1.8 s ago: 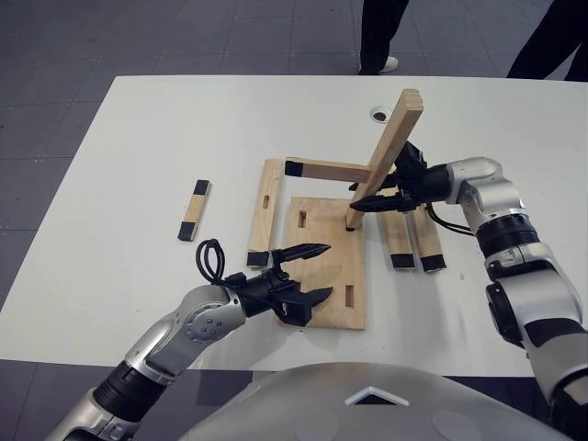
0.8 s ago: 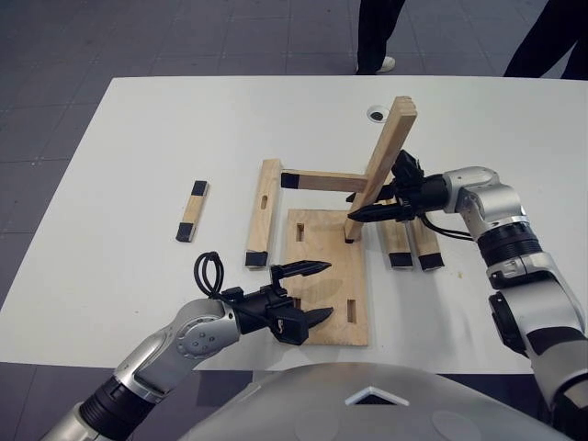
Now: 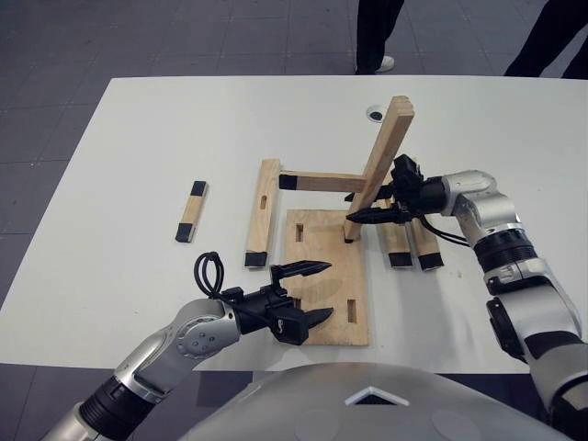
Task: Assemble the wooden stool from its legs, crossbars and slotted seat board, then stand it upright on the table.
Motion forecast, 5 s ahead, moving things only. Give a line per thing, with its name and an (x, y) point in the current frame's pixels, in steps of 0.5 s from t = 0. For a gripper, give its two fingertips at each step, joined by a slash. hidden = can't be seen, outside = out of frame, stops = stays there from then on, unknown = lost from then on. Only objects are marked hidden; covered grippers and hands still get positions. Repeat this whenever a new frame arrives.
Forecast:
slotted wooden seat board: (325, 274) (326, 273) (327, 273) (328, 272) (333, 263) (337, 245) (337, 241) (334, 241) stops
wooden stool leg: (377, 172) (368, 168) (370, 168) (371, 167) (375, 158) (376, 140) stops
wooden crossbar: (322, 182) (316, 182) (318, 182) (319, 181) (324, 171) (328, 153) stops
wooden stool leg: (418, 214) (416, 213) (433, 221) (451, 229) (458, 232) (458, 232) (457, 232) (458, 230) (471, 205) (498, 120) (444, 121)
wooden stool leg: (390, 213) (390, 213) (399, 218) (408, 223) stops
left gripper: (332, 265)/(334, 309) (335, 267)/(337, 313) (337, 267)/(338, 313) (339, 267)/(339, 313) (345, 258)/(345, 302) (346, 237)/(349, 280) (345, 232)/(349, 274) (333, 235)/(342, 278) (328, 232)/(345, 279) (328, 215)/(355, 266) (334, 219)/(359, 280)
right gripper: (344, 199)/(345, 217) (338, 207)/(335, 233) (365, 210)/(358, 237) (391, 213)/(381, 240) (442, 198)/(418, 224) (487, 223)/(453, 239) (484, 247)/(451, 259) (482, 251)/(453, 259) (494, 235)/(465, 238) (512, 191)/(476, 194) (472, 195)/(436, 210)

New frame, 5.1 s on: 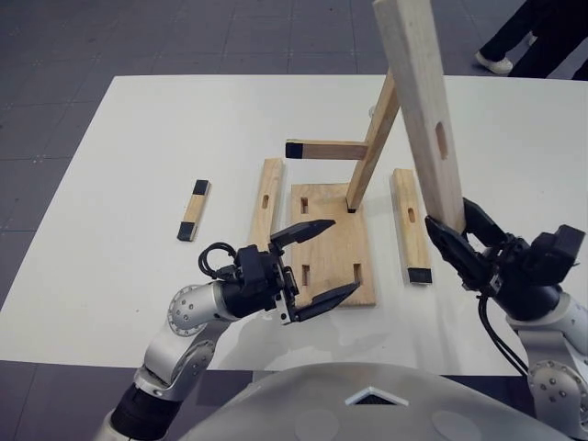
wooden stool leg: (429, 126) (335, 204) (291, 226) (277, 219) (264, 221) (263, 220) (254, 212) (237, 198) (240, 195) (245, 195) (248, 191)
left gripper: (335, 221)/(360, 284) (333, 217)/(356, 281) (341, 216)/(362, 283) (343, 224)/(356, 272) (342, 239)/(350, 276) (341, 233)/(350, 267) (326, 222)/(337, 254) (291, 204)/(304, 231) (285, 199)/(299, 224) (288, 200)/(302, 224) (288, 196)/(302, 220)
right gripper: (461, 198)/(426, 216) (395, 246)/(377, 281) (357, 259)/(349, 298) (345, 260)/(335, 296) (337, 261)/(328, 299) (336, 255)/(325, 303) (342, 249)/(339, 291) (368, 245)/(359, 272) (362, 257)/(359, 274) (359, 258)/(355, 276) (372, 259)/(369, 276)

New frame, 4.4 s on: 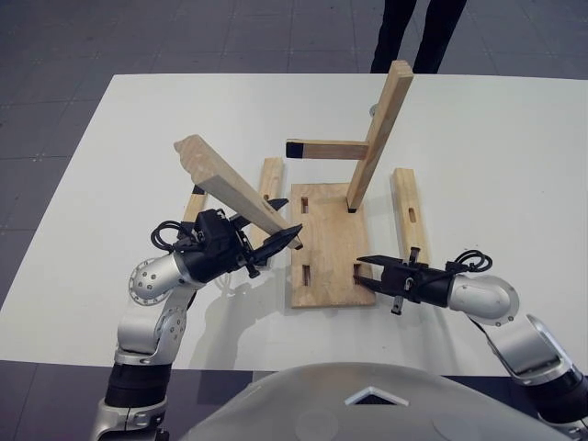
slotted wooden seat board: (332, 242) (337, 246) (342, 250) (347, 254) stops
wooden crossbar: (327, 150) (326, 155) (325, 160) stops
wooden stool leg: (244, 196) (247, 192) (251, 188) (254, 184) (252, 180) (257, 175) (254, 170) (262, 171) (270, 172) (271, 176) (264, 182)
left gripper: (288, 200)/(302, 225) (288, 197)/(302, 220) (288, 194)/(302, 216) (288, 190)/(301, 211) (287, 187)/(300, 208) (287, 183)/(300, 203) (285, 178)/(299, 197) (292, 179)/(306, 198) (298, 181)/(313, 199) (301, 182)/(315, 200) (294, 183)/(310, 202)
right gripper: (356, 258)/(353, 277) (369, 258)/(366, 276) (382, 259)/(380, 276) (394, 259)/(393, 276) (394, 259)/(393, 276) (394, 259)/(393, 276) (394, 259)/(393, 276) (395, 257)/(394, 274) stops

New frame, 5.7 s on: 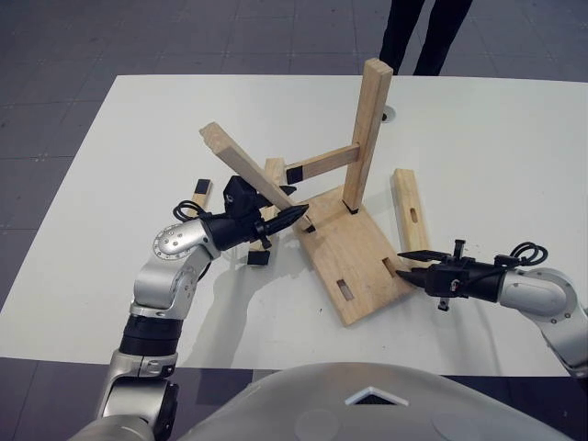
wooden stool leg: (365, 140) (366, 139) (370, 137) (368, 137) (359, 139) stops
wooden stool leg: (262, 180) (273, 177) (279, 172) (274, 175) (262, 183) (254, 182) (252, 181) (258, 182) (264, 185) (266, 187) (262, 184)
left gripper: (297, 188)/(309, 206) (302, 185)/(315, 204) (306, 183)/(319, 201) (303, 184)/(316, 202) (293, 189)/(307, 207) (286, 189)/(302, 207) (284, 191)/(300, 208) (289, 189)/(305, 208) (296, 195)/(311, 211) (299, 198)/(312, 216) (294, 194)/(308, 212)

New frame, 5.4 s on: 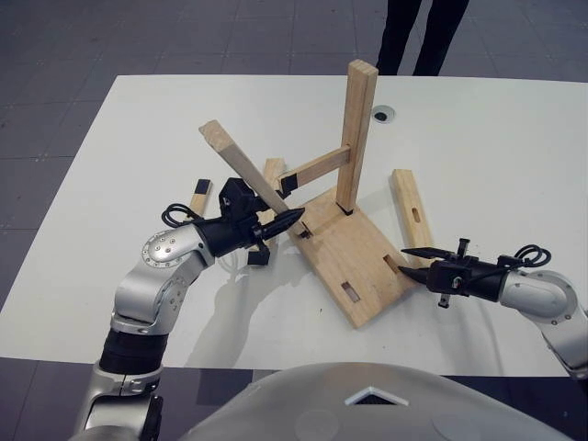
slotted wooden seat board: (348, 254) (348, 254) (348, 253) (348, 255) (351, 258) (354, 260) (354, 260) (356, 261) (358, 262) stops
wooden stool leg: (355, 141) (355, 141) (356, 141) (352, 143) (356, 145) (360, 147) (362, 147) (365, 148) (369, 149) (372, 150) (373, 152)
wooden crossbar: (315, 169) (315, 169) (317, 167) (313, 172) (317, 175) (321, 177) (322, 177) (324, 177) (327, 180) (330, 183) (331, 184)
wooden stool leg: (258, 181) (266, 187) (270, 185) (265, 186) (270, 189) (275, 192) (275, 192) (277, 194) (280, 194) stops
left gripper: (290, 191)/(305, 209) (297, 197)/(311, 214) (300, 196)/(314, 214) (296, 199)/(309, 215) (300, 202)/(313, 218) (304, 206)/(317, 221) (305, 206)/(318, 221) (308, 207)/(321, 222) stops
right gripper: (401, 251)/(398, 267) (401, 251)/(398, 267) (401, 251)/(398, 267) (396, 242)/(394, 257) (376, 196)/(372, 207) (355, 150)/(351, 157) (292, 131)/(289, 136) (287, 164)/(284, 169) (346, 199)/(343, 204) (405, 234)/(403, 239) (416, 244)/(414, 248)

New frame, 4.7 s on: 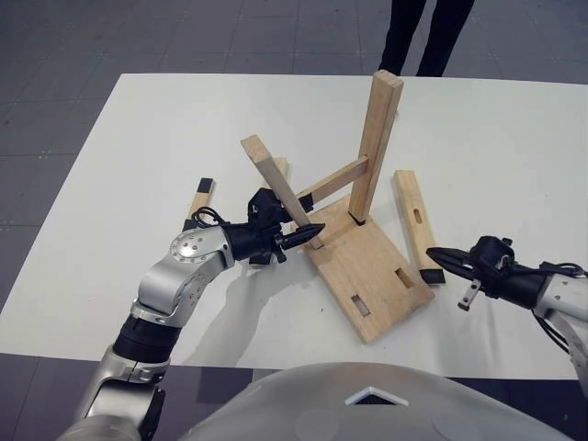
slotted wooden seat board: (361, 265) (358, 267) (356, 268) (350, 272) (343, 273) (337, 274) (330, 276) stops
wooden stool leg: (374, 151) (373, 152) (374, 154) (375, 157) (381, 162) (387, 168) (393, 173) stops
wooden stool leg: (284, 195) (281, 195) (279, 193) (275, 192) (277, 186) (280, 181) (282, 175) stops
left gripper: (313, 208)/(325, 225) (311, 209)/(322, 226) (311, 208)/(322, 225) (308, 208)/(317, 226) (288, 212)/(301, 234) (267, 217)/(285, 243) (247, 221)/(269, 251) (215, 182)/(240, 201) (201, 159)/(219, 164) (218, 168)/(223, 168) (200, 162)/(205, 162)
right gripper: (428, 248)/(426, 253) (408, 242)/(406, 245) (398, 256)/(397, 260) (399, 272)/(398, 276) (390, 286)/(390, 290) (382, 300)/(381, 304) (374, 313)/(373, 318) (404, 247)/(402, 251) (424, 191)/(421, 194) (440, 177)/(436, 179) (468, 174)/(463, 175)

